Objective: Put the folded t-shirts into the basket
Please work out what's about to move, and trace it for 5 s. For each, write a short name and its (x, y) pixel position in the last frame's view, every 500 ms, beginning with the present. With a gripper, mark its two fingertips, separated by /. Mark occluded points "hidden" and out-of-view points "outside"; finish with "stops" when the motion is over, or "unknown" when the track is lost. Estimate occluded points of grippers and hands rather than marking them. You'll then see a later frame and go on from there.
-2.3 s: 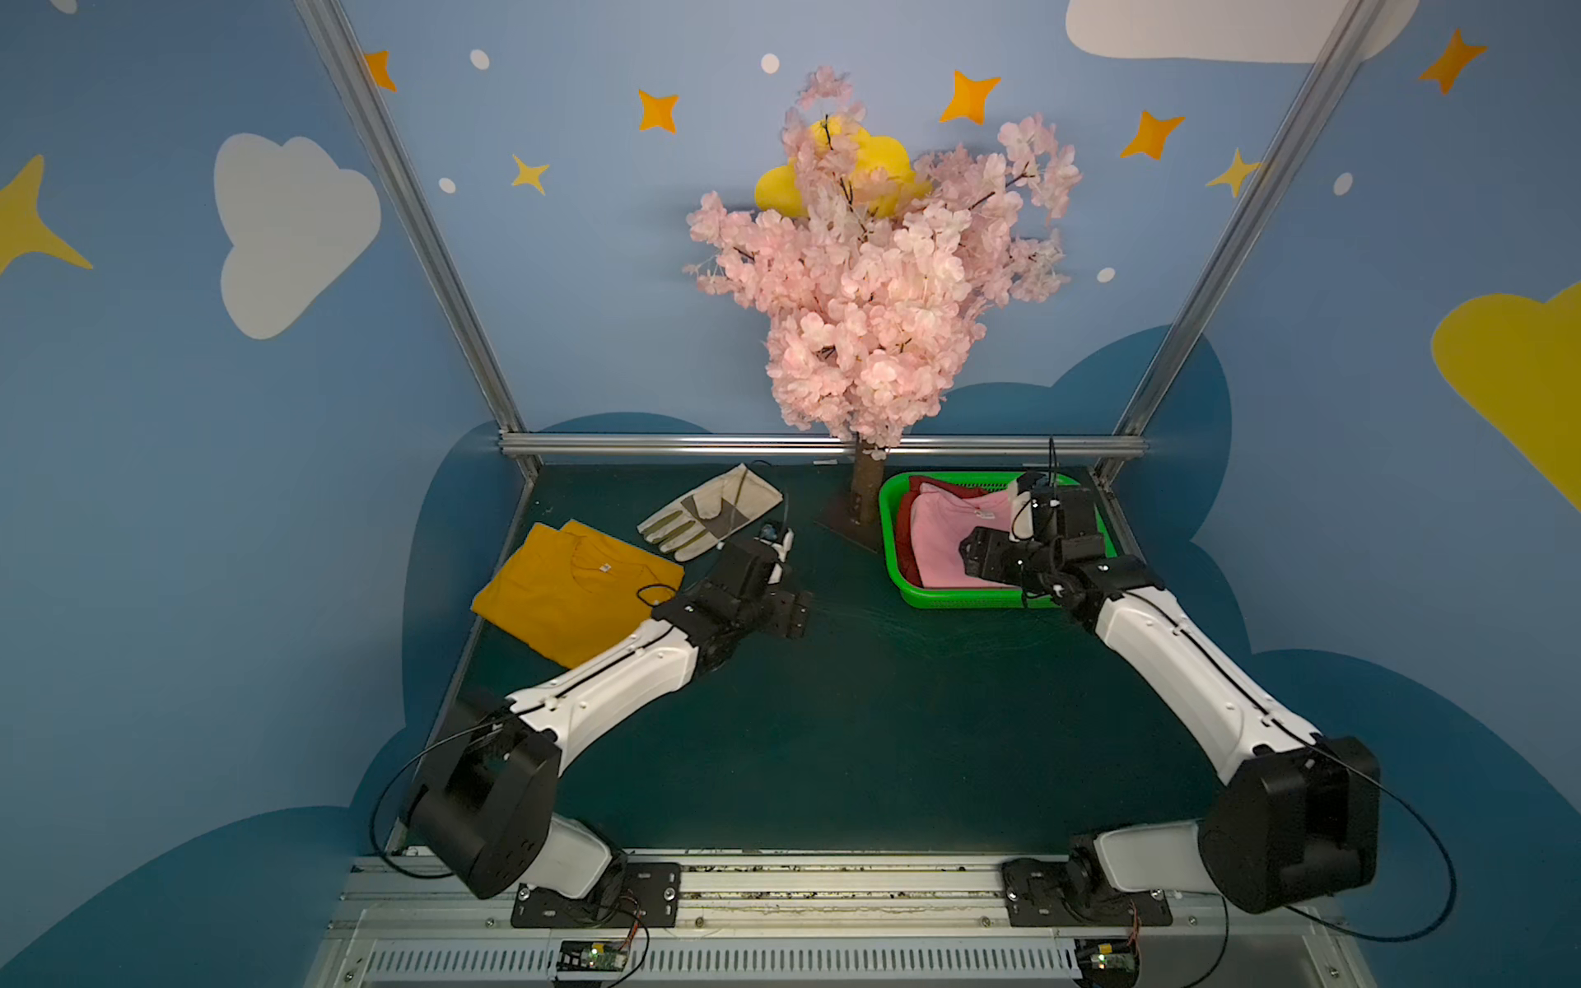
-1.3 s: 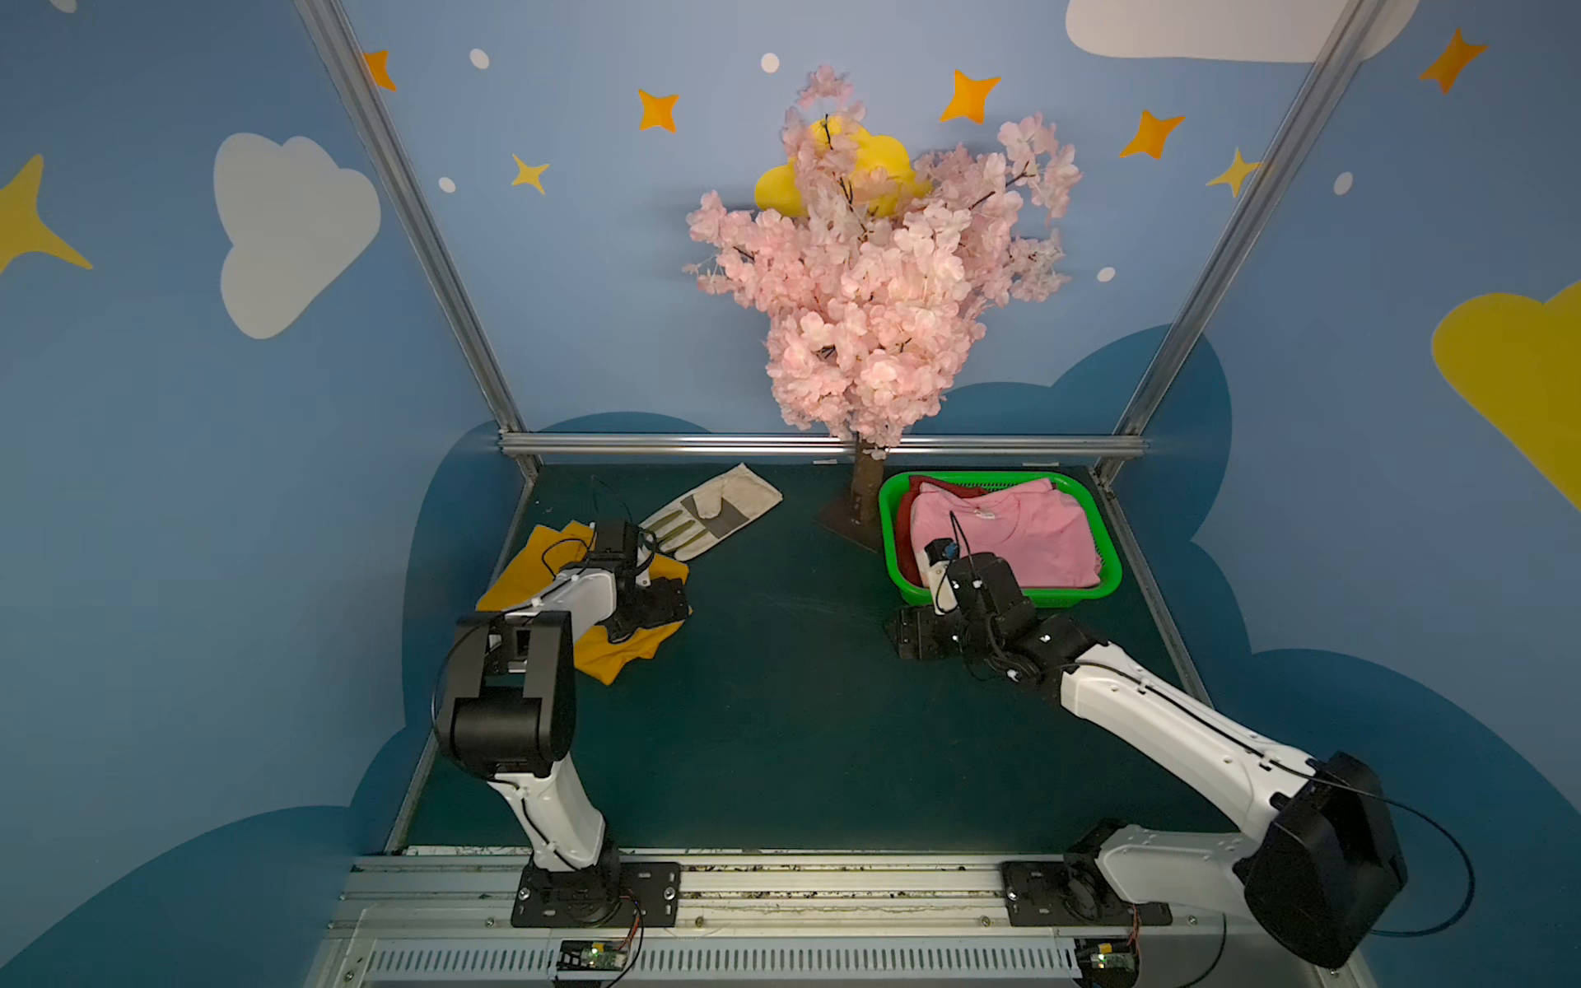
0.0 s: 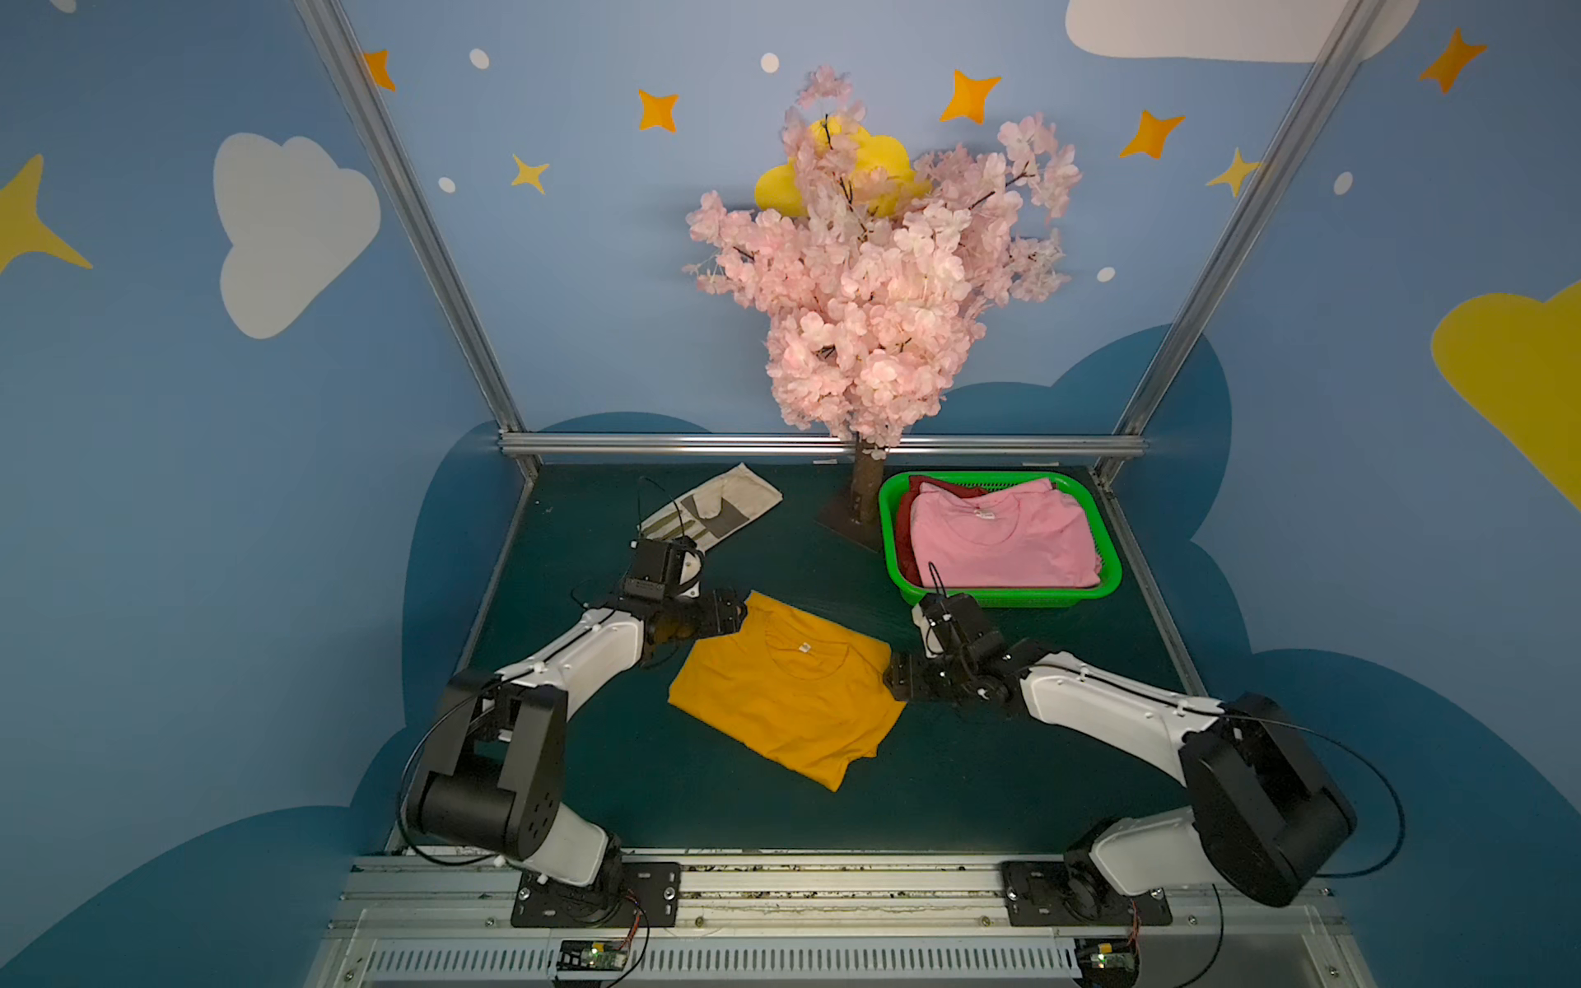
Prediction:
yellow folded t-shirt: (788, 689) (786, 687) (783, 684) (813, 681) (833, 680) (849, 635) (909, 588) (1007, 515) (1036, 499) (1015, 516) (1005, 525)
left gripper: (746, 600)/(741, 627) (748, 598)/(744, 616) (756, 598)/(754, 608) (761, 622)/(759, 631) (763, 637)/(761, 647) (775, 616)/(772, 626) (836, 575)/(833, 585) (949, 507)/(946, 519) (980, 493)/(977, 506) (961, 500)/(955, 515) (950, 513)/(944, 528)
right gripper: (889, 662)/(889, 692) (875, 662)/(876, 684) (867, 662)/(867, 674) (888, 642)/(888, 654) (899, 632)/(901, 642) (922, 591)/(925, 601) (985, 552)/(987, 563) (1067, 490)/(1067, 503) (1087, 463)/(1087, 476) (1067, 476)/(1067, 489) (1046, 484)/(1046, 496)

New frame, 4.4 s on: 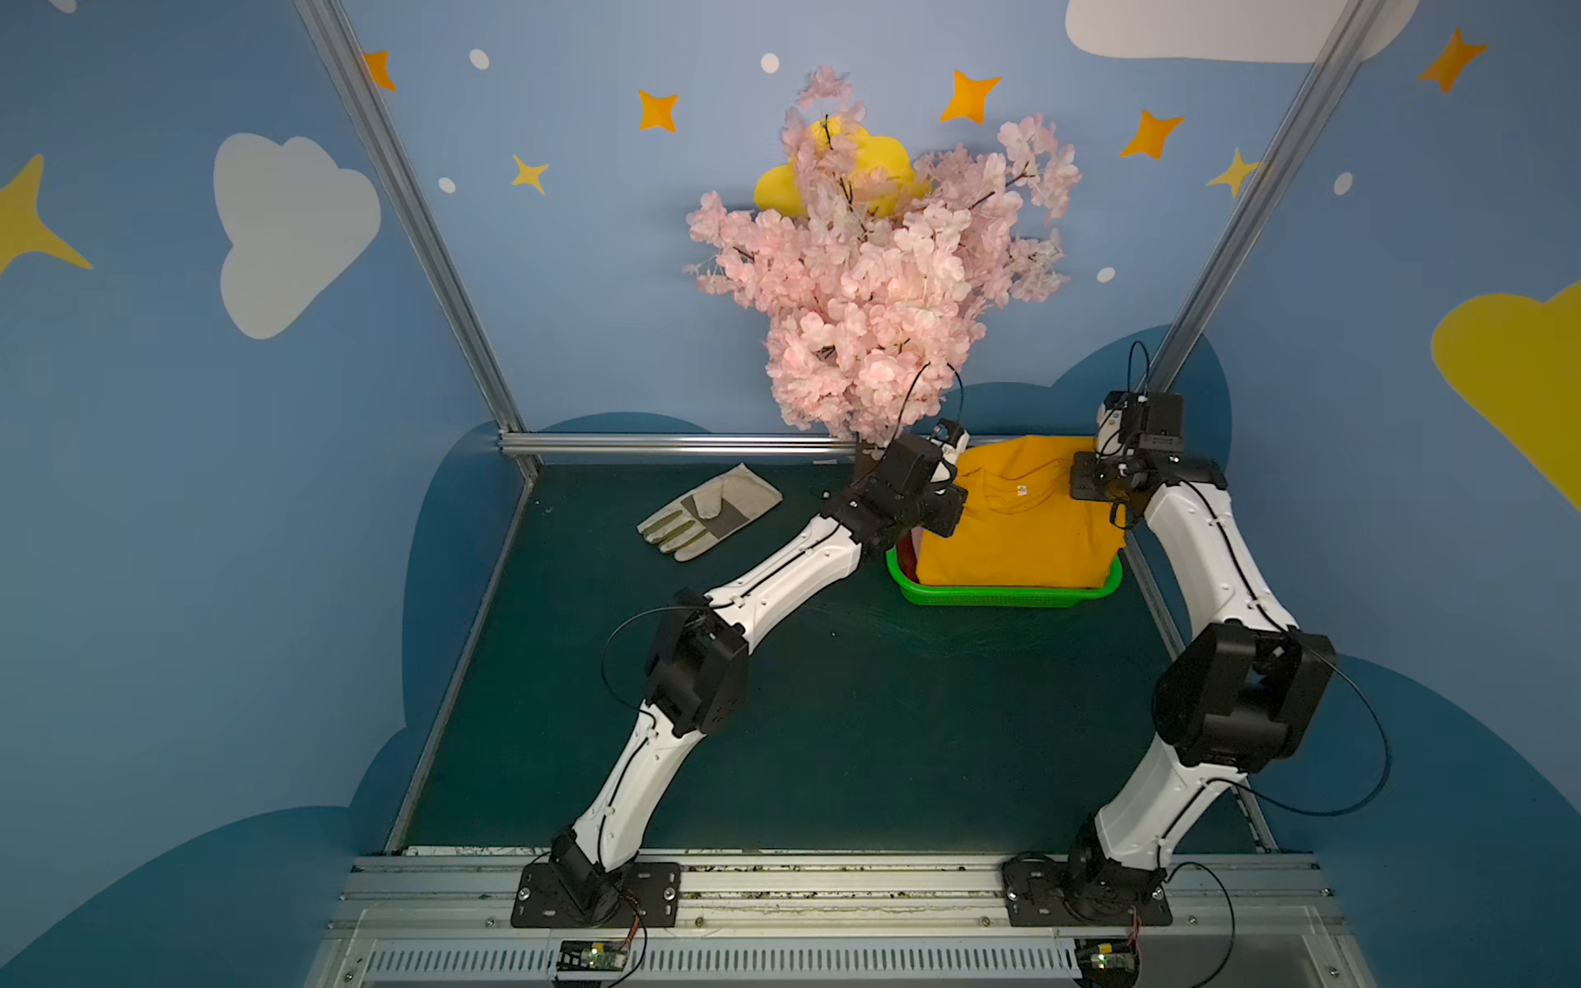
left gripper: (963, 496)/(958, 511) (953, 510)/(947, 525) (941, 526)/(934, 541) (943, 532)/(932, 549) (946, 540)/(929, 564) (932, 564)/(913, 591) (781, 616)/(769, 648) (674, 631)/(671, 664) (649, 630)/(653, 660) (675, 616)/(674, 650) (695, 622)/(690, 655)
right gripper: (1072, 474)/(1072, 487) (1051, 482)/(1051, 494) (1037, 489)/(1037, 501) (1028, 503)/(1028, 519) (1030, 495)/(1030, 521) (1042, 496)/(1042, 526) (1003, 552)/(1006, 584) (1012, 600)/(1012, 632) stops

